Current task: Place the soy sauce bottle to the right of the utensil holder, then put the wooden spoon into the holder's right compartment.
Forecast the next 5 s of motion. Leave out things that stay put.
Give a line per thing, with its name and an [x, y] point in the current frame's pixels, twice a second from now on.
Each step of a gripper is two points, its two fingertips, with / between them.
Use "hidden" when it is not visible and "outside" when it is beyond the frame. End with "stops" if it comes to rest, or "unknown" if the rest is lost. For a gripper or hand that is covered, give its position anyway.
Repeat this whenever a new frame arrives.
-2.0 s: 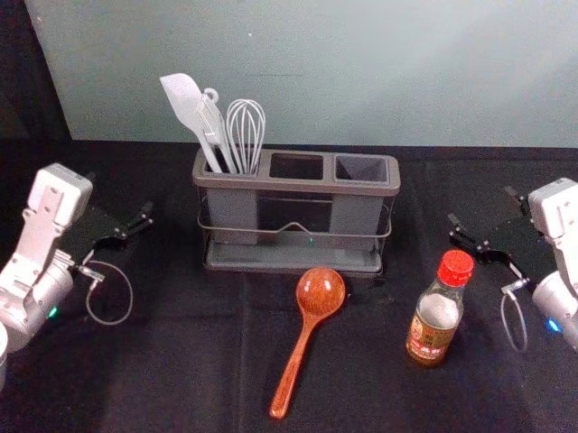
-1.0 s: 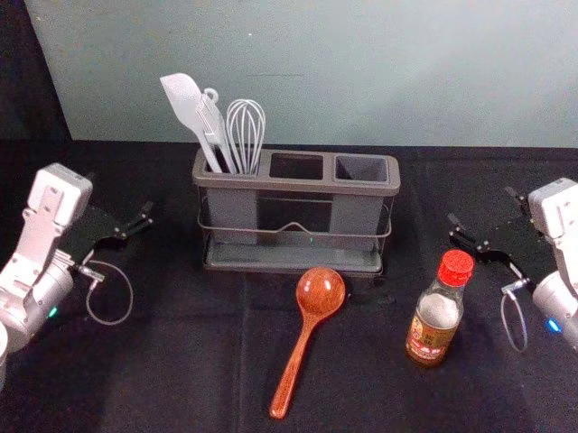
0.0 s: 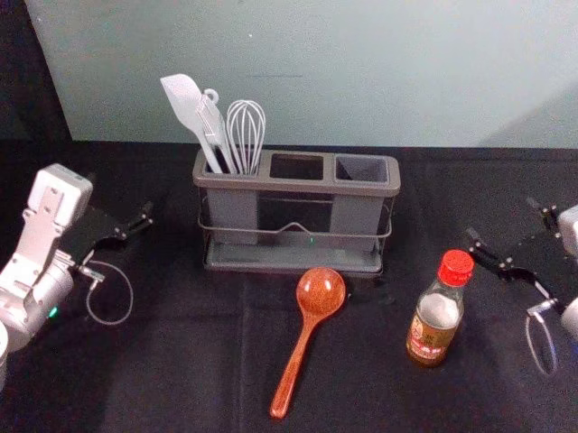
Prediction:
soy sauce bottle with red cap: [438, 312] [438, 312] [438, 312] [438, 312] [438, 312] [438, 312] [438, 312] [440, 308] [445, 291] [447, 262] [440, 236]
robot's right gripper: [470, 234]/[524, 204] [488, 263]/[544, 230] [479, 287]/[532, 246] [459, 289]/[509, 247] [431, 280]/[478, 240] [414, 280]/[460, 241] [418, 275]/[454, 245] [426, 269]/[444, 254] [433, 248]/[452, 233] [435, 223]/[454, 207] [429, 191]/[447, 178]

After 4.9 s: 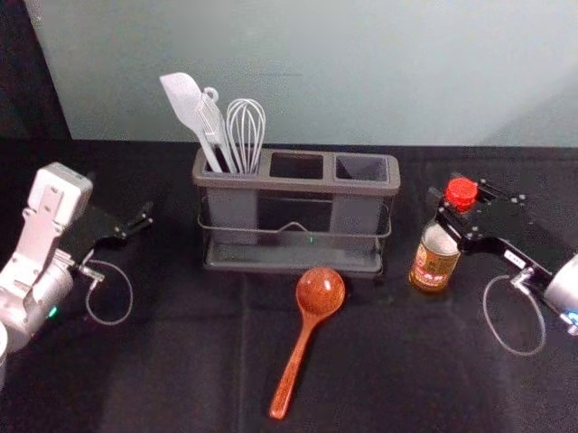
soy sauce bottle with red cap: [442, 239] [433, 222] [423, 208] [414, 209] [416, 211] stops
robot's right gripper: [431, 197]/[449, 185] [423, 170]/[440, 159] [410, 166]/[428, 155] [401, 167]/[420, 157] [408, 167]/[427, 158] [404, 168]/[441, 152] [414, 173]/[466, 146] [393, 215]/[446, 180] [339, 261]/[387, 223] [336, 264]/[383, 225] [336, 267]/[383, 229]

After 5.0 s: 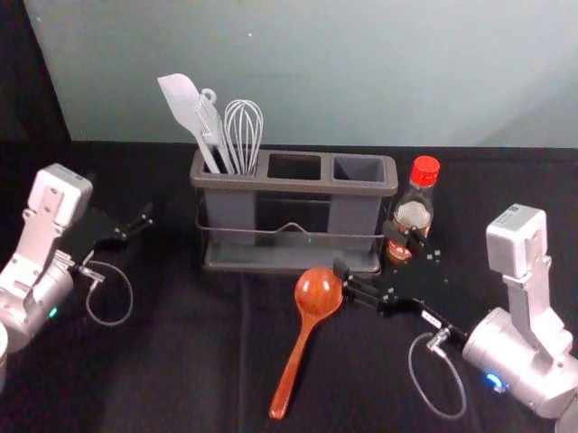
robot's right gripper: [336, 267]/[383, 229] [332, 308]/[379, 273] [333, 316]/[381, 288] [326, 314]/[373, 290] [315, 299]/[364, 279] [298, 299]/[348, 281] [291, 307]/[342, 286] [295, 307]/[345, 285] [294, 304]/[341, 283] [298, 301]/[337, 283] [312, 291]/[327, 284]

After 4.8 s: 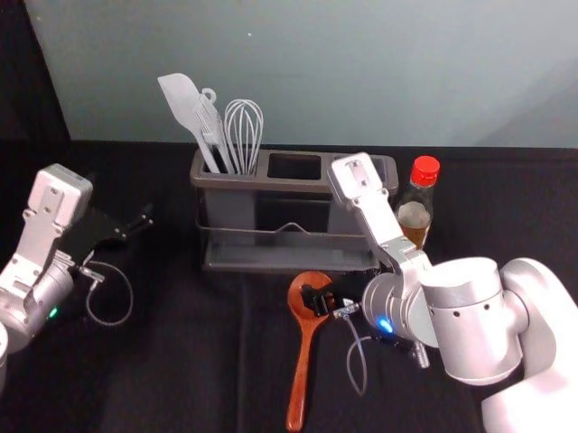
wooden spoon: [306, 337] [306, 337] [306, 337] [306, 337] [306, 337] [306, 337] [306, 337] [308, 337] [315, 333] [349, 301] [386, 223]
robot's right gripper: [307, 293]/[332, 282] [320, 287]/[324, 286] [315, 290]/[331, 282] [301, 297]/[341, 278] [290, 305]/[340, 280] [286, 310]/[335, 285] [286, 312]/[334, 286] [289, 309]/[331, 286] [288, 305]/[331, 280] [321, 273]/[366, 237] [361, 194]/[410, 151]

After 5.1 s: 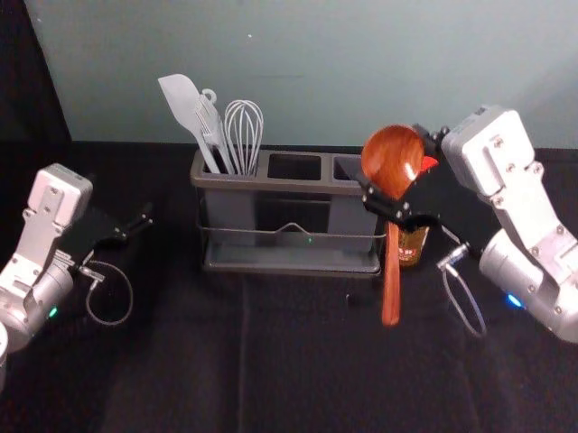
wooden spoon: [393, 206] [383, 140] [373, 97] [364, 73] [360, 122] [369, 147] [374, 162] stops
robot's right gripper: [363, 179]/[413, 135] [352, 115]/[402, 67] [345, 52]/outside [332, 45]/outside [331, 103]/[374, 59] [331, 117]/[381, 70] [344, 105]/[401, 59] [358, 173]/[416, 130] [383, 259]/[439, 222] [444, 279]/[499, 258] [454, 238]/[509, 219]

